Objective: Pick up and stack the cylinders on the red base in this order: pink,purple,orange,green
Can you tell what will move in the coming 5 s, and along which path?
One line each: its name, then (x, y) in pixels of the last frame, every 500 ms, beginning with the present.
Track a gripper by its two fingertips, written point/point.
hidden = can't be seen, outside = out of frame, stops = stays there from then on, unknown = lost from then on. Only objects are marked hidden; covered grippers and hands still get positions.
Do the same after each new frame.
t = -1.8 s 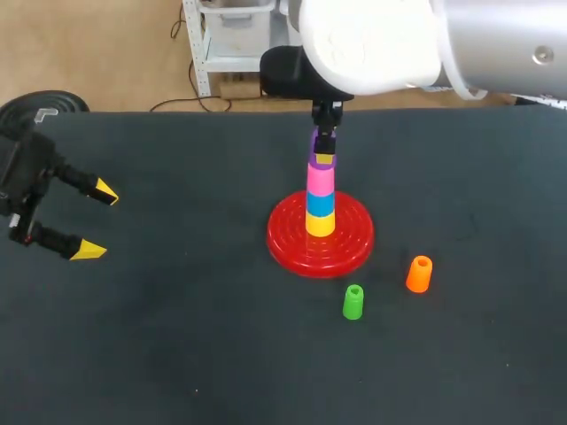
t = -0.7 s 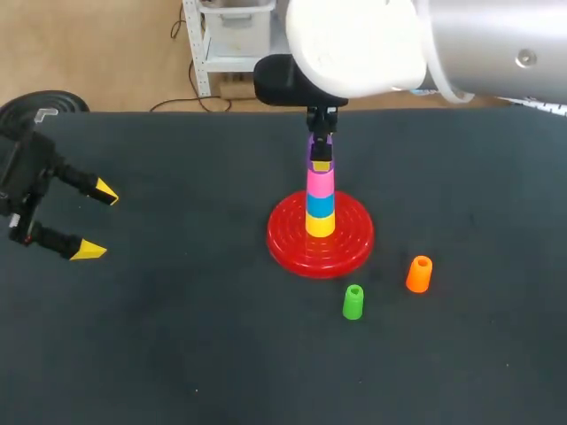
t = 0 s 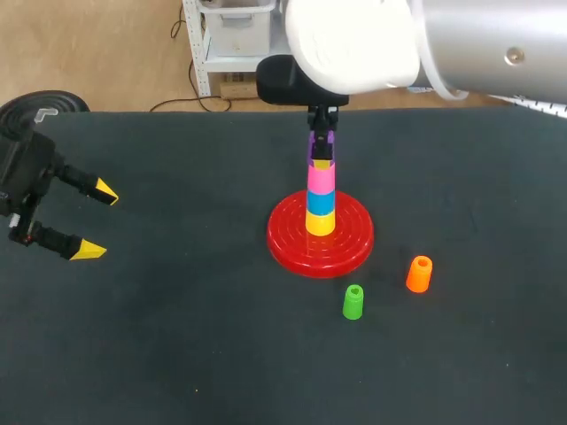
purple cylinder: (322, 150) (320, 145) (325, 138) (324, 141) (323, 144) (325, 145) (325, 148) (323, 147) (323, 147) (321, 146) (319, 143)

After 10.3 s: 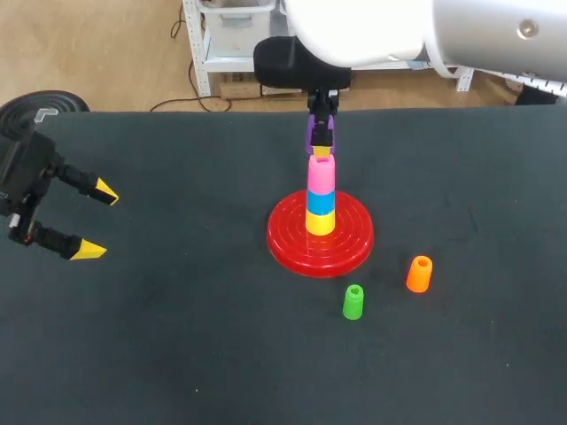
purple cylinder: (321, 135) (324, 135) (324, 136) (323, 146) (322, 146) (323, 146) (325, 145) (324, 144) (322, 147) stops
robot's right gripper: (322, 154)/(323, 139) (325, 154)/(326, 139) (326, 155)/(326, 141) (325, 165)/(326, 151) (324, 164)/(325, 150) (325, 164)/(326, 150) (325, 166)/(326, 152) (325, 163)/(326, 149) (324, 166)/(325, 152) stops

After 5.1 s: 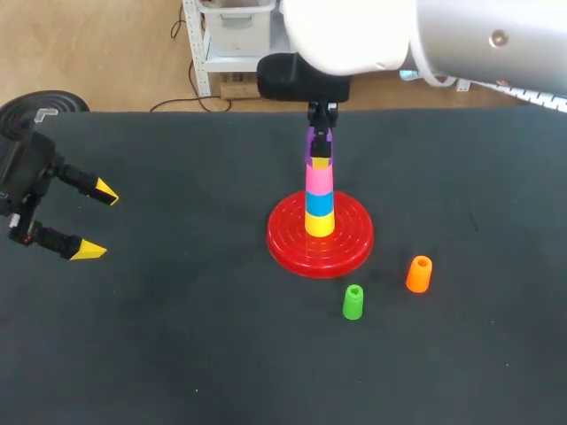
purple cylinder: (319, 147) (319, 146) (319, 145) (320, 146) (321, 147) (321, 148) (333, 142) (364, 149) (402, 176) (419, 199) (415, 214)
robot's right gripper: (320, 166)/(321, 152) (320, 164)/(321, 150) (318, 161)/(319, 146) (320, 163)/(321, 149) (322, 166)/(324, 152) (321, 168)/(323, 153) (321, 153)/(322, 138) (363, 165)/(367, 150) (401, 194)/(407, 181) (414, 212)/(420, 200) (411, 230)/(417, 217)

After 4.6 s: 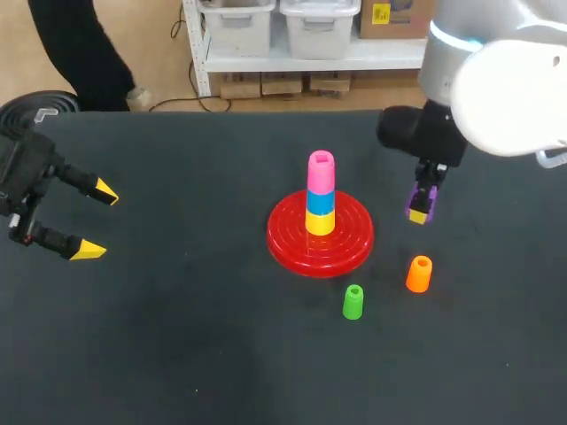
purple cylinder: (422, 203) (413, 217) (413, 215) (412, 213) (412, 211) (413, 215) (412, 230) (412, 232) (412, 233) (410, 230) (407, 219)
robot's right gripper: (417, 218)/(423, 205) (410, 231)/(416, 218) (411, 229)/(417, 215) (412, 223)/(418, 210) (409, 224)/(414, 211) (410, 228)/(415, 216) (410, 233)/(417, 217) (408, 241)/(423, 207) (413, 235)/(419, 220) (411, 230)/(417, 218) (410, 218)/(416, 206)

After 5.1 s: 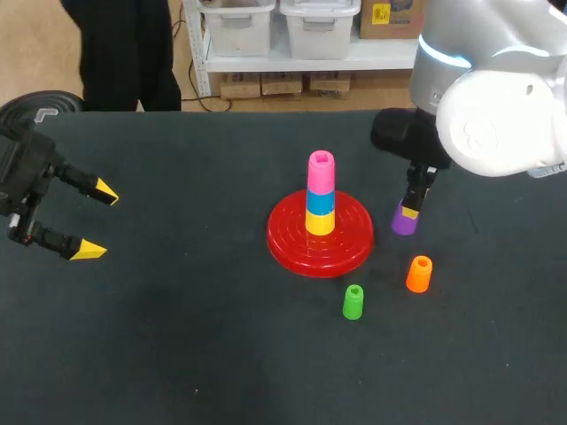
purple cylinder: (407, 216) (397, 176) (367, 142) (339, 141) (328, 148) (322, 149) stops
robot's right gripper: (410, 214)/(416, 201) (404, 169)/(410, 155) (368, 135)/(372, 118) (340, 137)/(343, 121) (331, 145)/(334, 130) (326, 147)/(328, 131) (326, 147)/(327, 132) (324, 146)/(326, 132) (319, 152)/(323, 121) (339, 156)/(353, 110) (376, 242)/(397, 196)

